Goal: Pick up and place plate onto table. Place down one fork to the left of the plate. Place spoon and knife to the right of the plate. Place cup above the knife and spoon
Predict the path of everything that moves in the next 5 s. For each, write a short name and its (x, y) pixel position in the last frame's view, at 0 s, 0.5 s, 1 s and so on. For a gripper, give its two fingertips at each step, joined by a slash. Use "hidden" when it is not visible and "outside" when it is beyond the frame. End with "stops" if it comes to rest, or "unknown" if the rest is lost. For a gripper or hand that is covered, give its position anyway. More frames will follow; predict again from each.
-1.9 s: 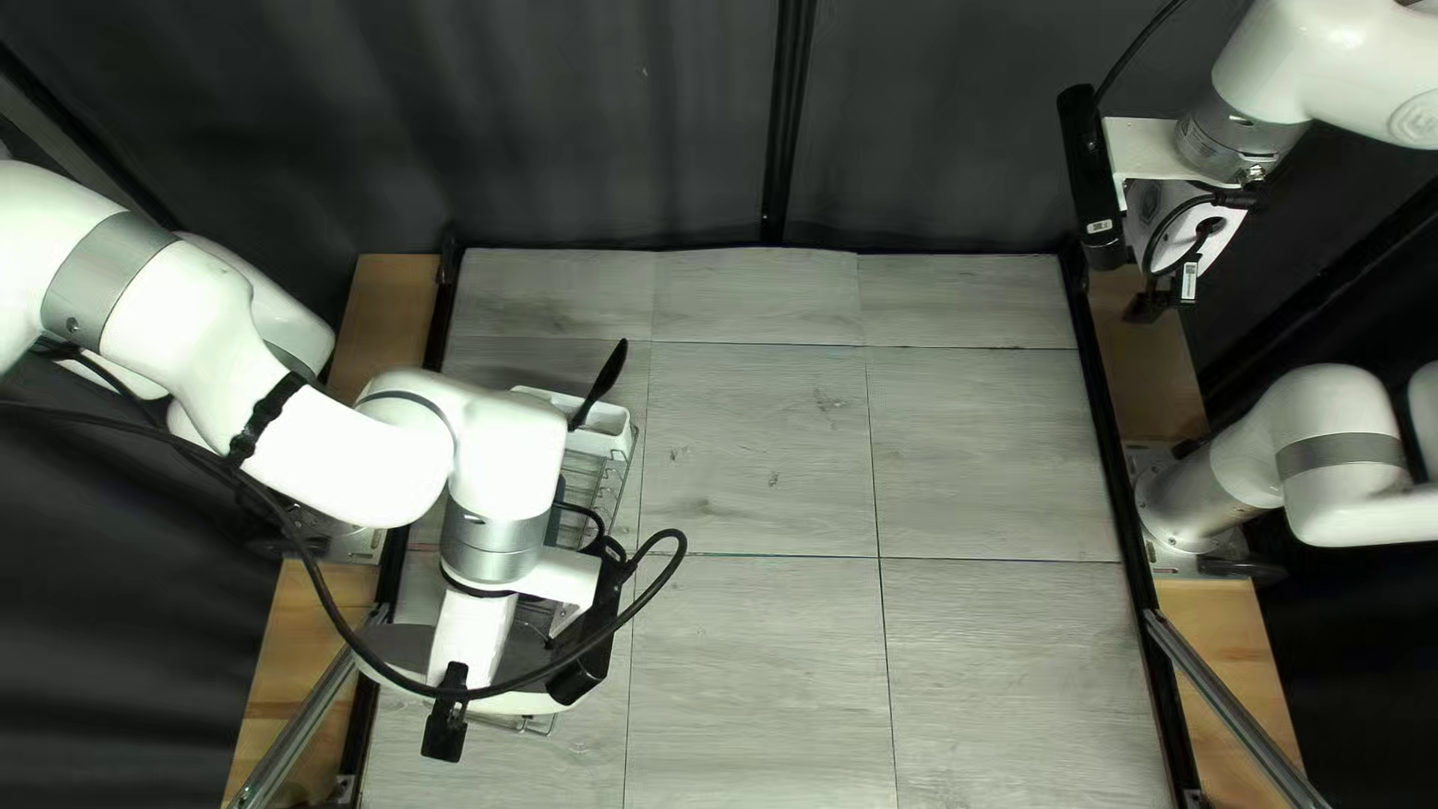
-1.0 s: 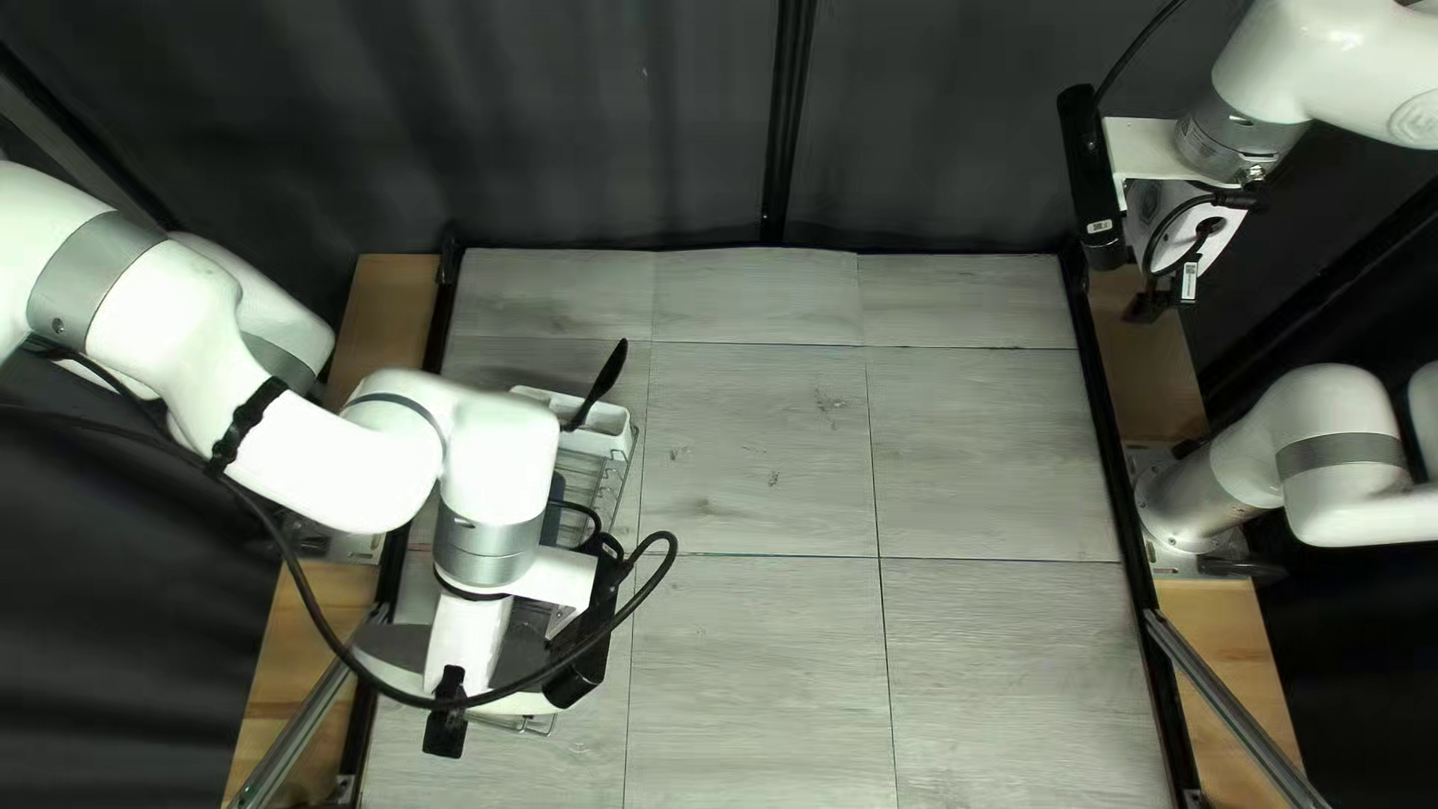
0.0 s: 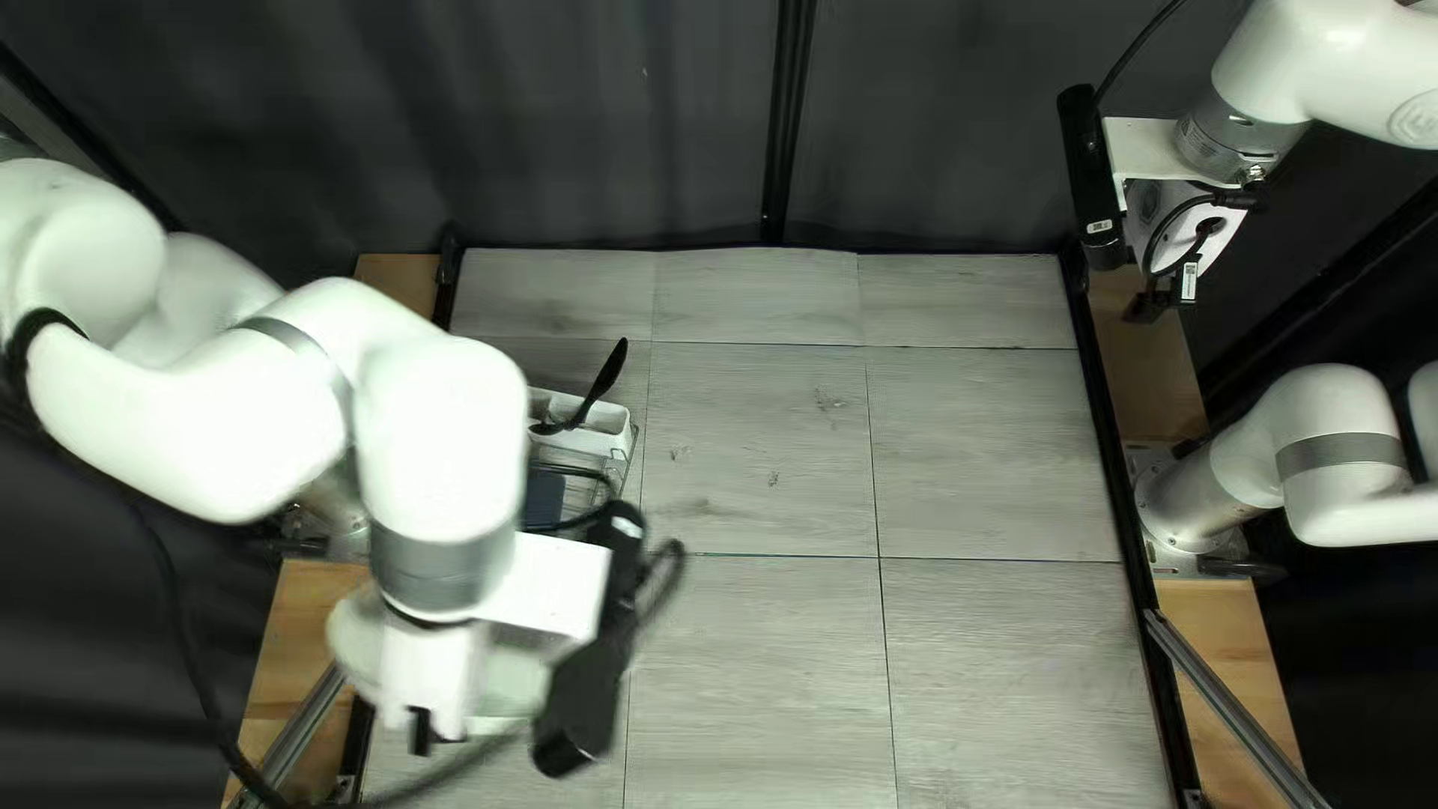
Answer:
beige plate: (456, 654) (565, 624) (673, 595) (782, 565) (801, 553) (809, 542) stops
robot's left gripper: (442, 722)/(442, 722) (559, 711)/(559, 711) (747, 656)/(747, 656) (774, 639)/(774, 639) (781, 619)/(781, 619) (789, 592)/(762, 666) (769, 588)/(737, 668) (665, 530)/(630, 617) (634, 496)/(601, 583) (554, 373)/(535, 453) (551, 414)/(551, 419)

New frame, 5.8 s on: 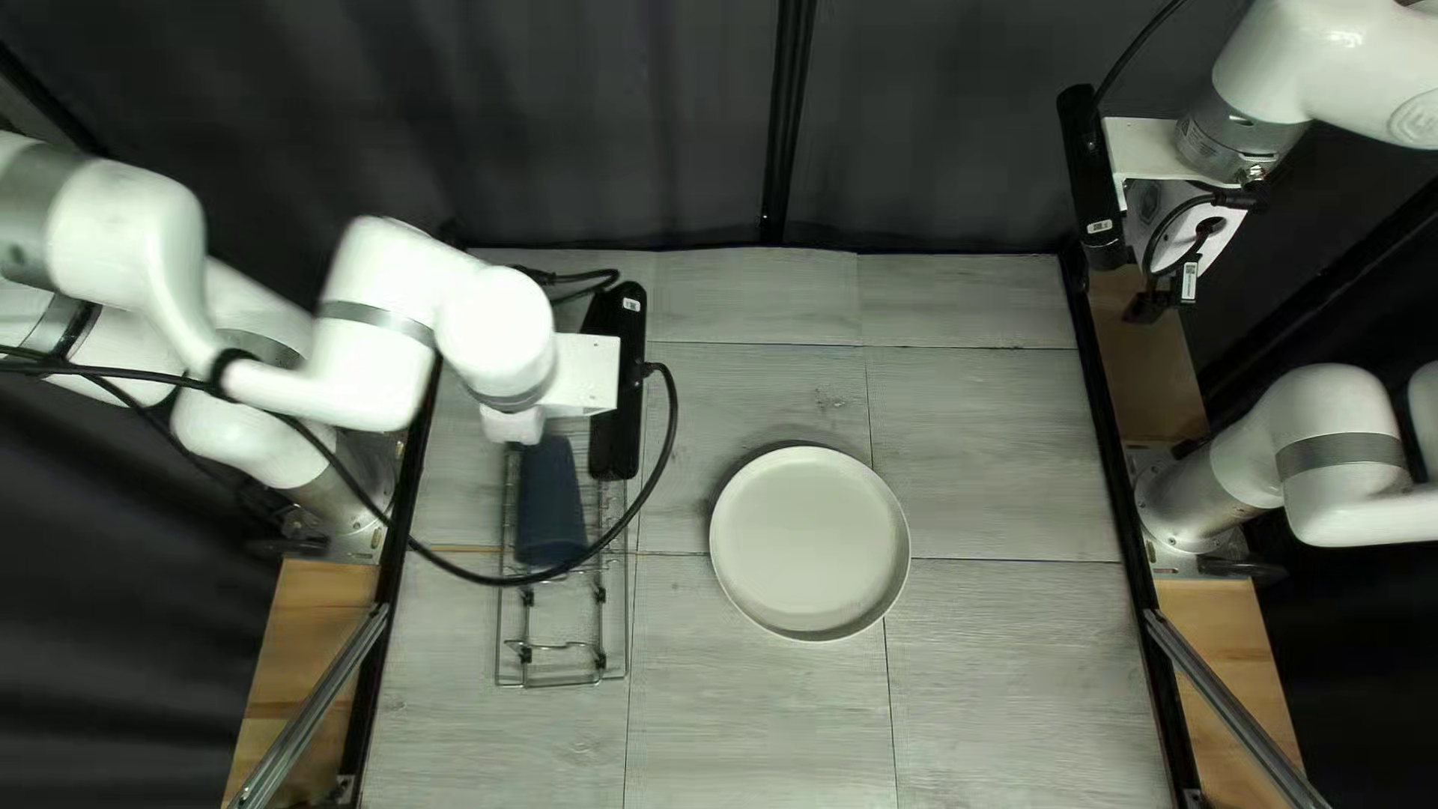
black spoon: hidden hidden hidden (735, 575) (745, 590) (774, 570) (780, 557) (781, 547) stops
dark metal fork: hidden hidden hidden (802, 591) (811, 606) (826, 586) (824, 574) (829, 570) stops
robot's left gripper: (526, 408)/(526, 408) (509, 413)/(509, 413) (544, 452)/(544, 452) (680, 568)/(680, 568) (720, 619)/(720, 619) (752, 594)/(752, 594) (758, 584)/(758, 584) (762, 589)/(756, 595) (776, 570)/(721, 621) (699, 519)/(631, 586) (603, 493)/(521, 558)

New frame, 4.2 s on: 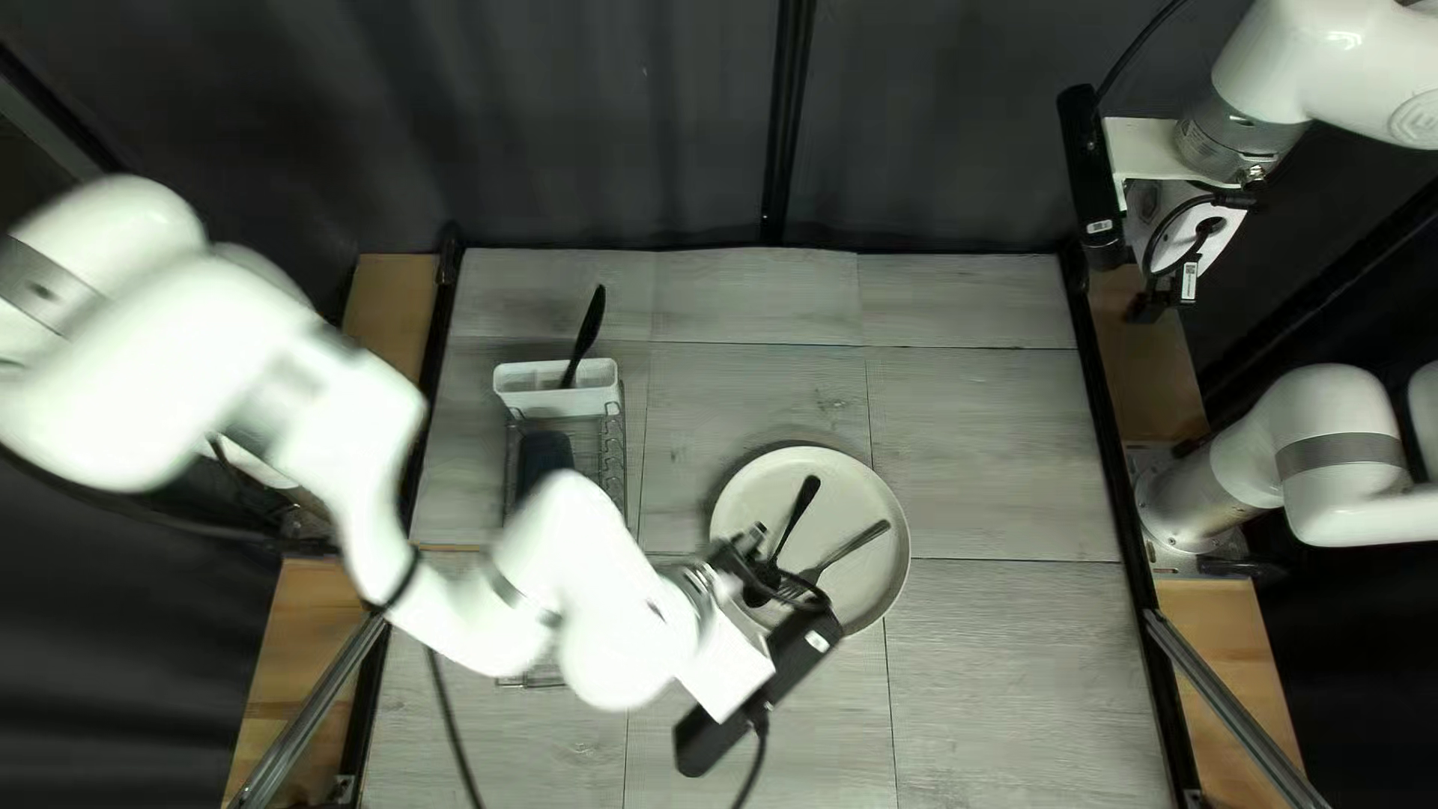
robot's left gripper: (747, 549)/(687, 609) (646, 505)/(571, 576) (598, 493)/(515, 556) (595, 496)/(504, 539) (579, 487)/(489, 527) (579, 474)/(500, 501) (587, 493)/(513, 517) (581, 505)/(508, 528) (573, 515)/(532, 526) (547, 507)/(547, 507) (592, 466)/(592, 466)

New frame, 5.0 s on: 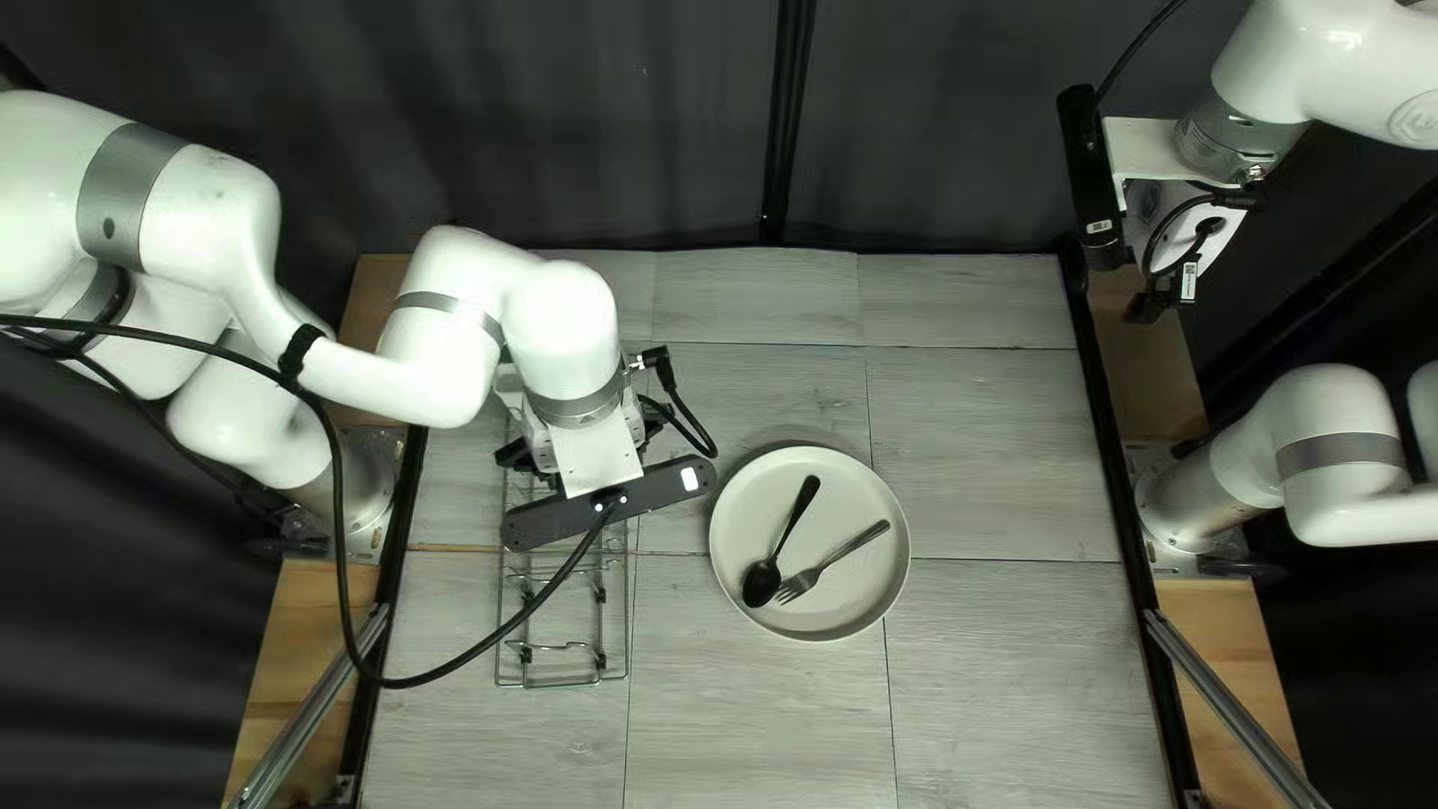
dark blue cup: hidden hidden (719, 420) (773, 360) (800, 357) (800, 368) (798, 368) (795, 364) (822, 354) (847, 341) (856, 343)
robot's left gripper: (592, 466)/(592, 466) (678, 434)/(678, 434) (713, 413)/(713, 413) (769, 356)/(769, 356) (799, 350)/(799, 350) (799, 360)/(799, 360) (800, 366)/(800, 366) (794, 358)/(794, 358) (812, 345)/(812, 345) (850, 330)/(850, 330) (856, 334)/(856, 334)

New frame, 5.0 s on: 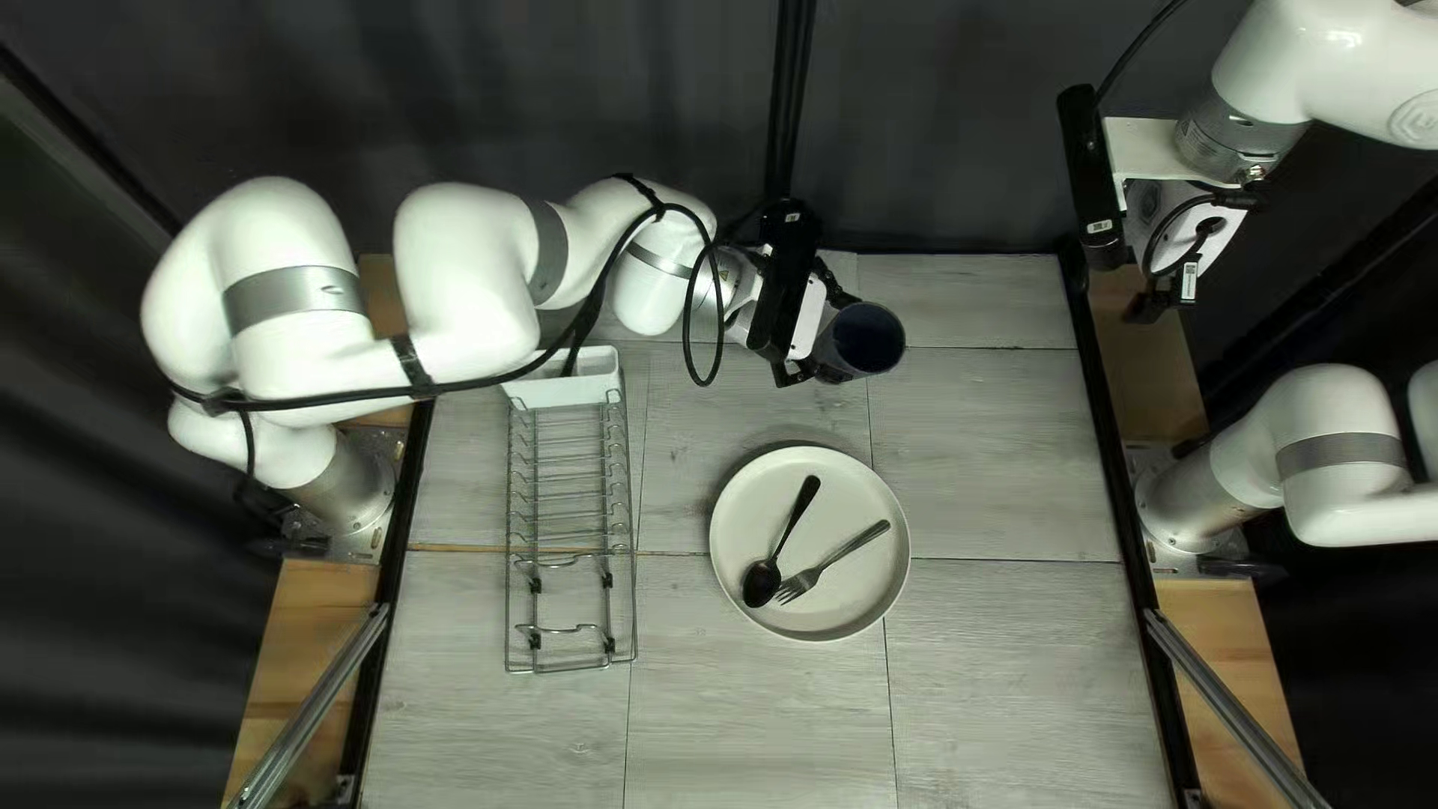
robot's left gripper: (856, 335)/(856, 335) (853, 343)/(853, 343) (844, 314)/(830, 378) (843, 282)/(827, 348) (847, 285)/(831, 351) (847, 303)/(832, 367) (837, 307)/(824, 368) (828, 302)/(814, 362) (809, 291)/(795, 351) (775, 240)/(759, 302) (683, 218)/(668, 289)

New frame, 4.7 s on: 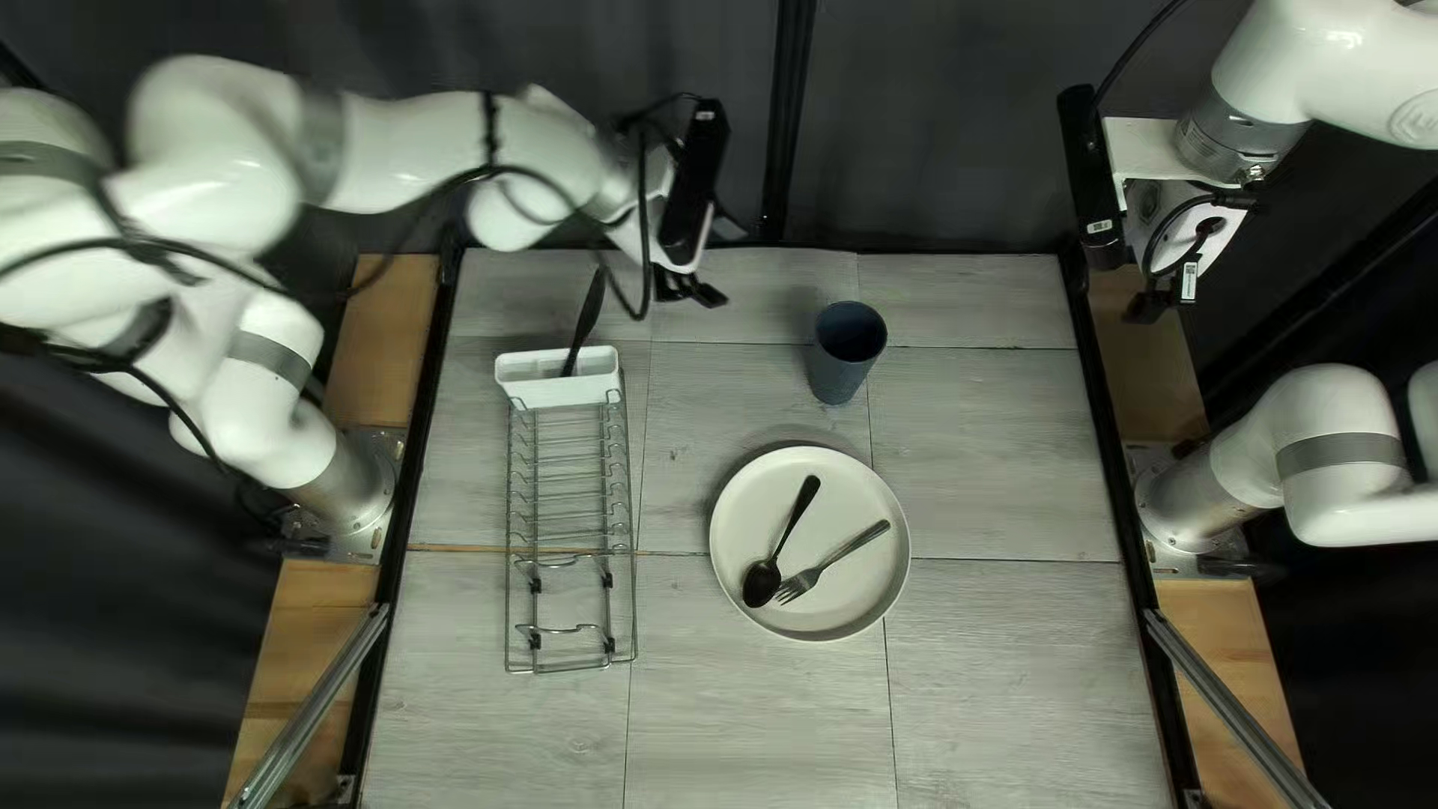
black knife: (584, 328) (584, 328) (584, 328) (584, 328) (584, 328) (584, 329) (583, 330) (568, 325) (566, 306) (602, 338) (641, 348)
robot's left gripper: (735, 229)/(719, 294) (647, 232)/(629, 309) (634, 224)/(618, 304) (615, 220)/(591, 296) (608, 228)/(599, 295) (606, 251)/(598, 310) (599, 299)/(599, 299) (563, 277)/(563, 277) (542, 253)/(542, 253) (570, 268)/(570, 268) (600, 286)/(600, 286)

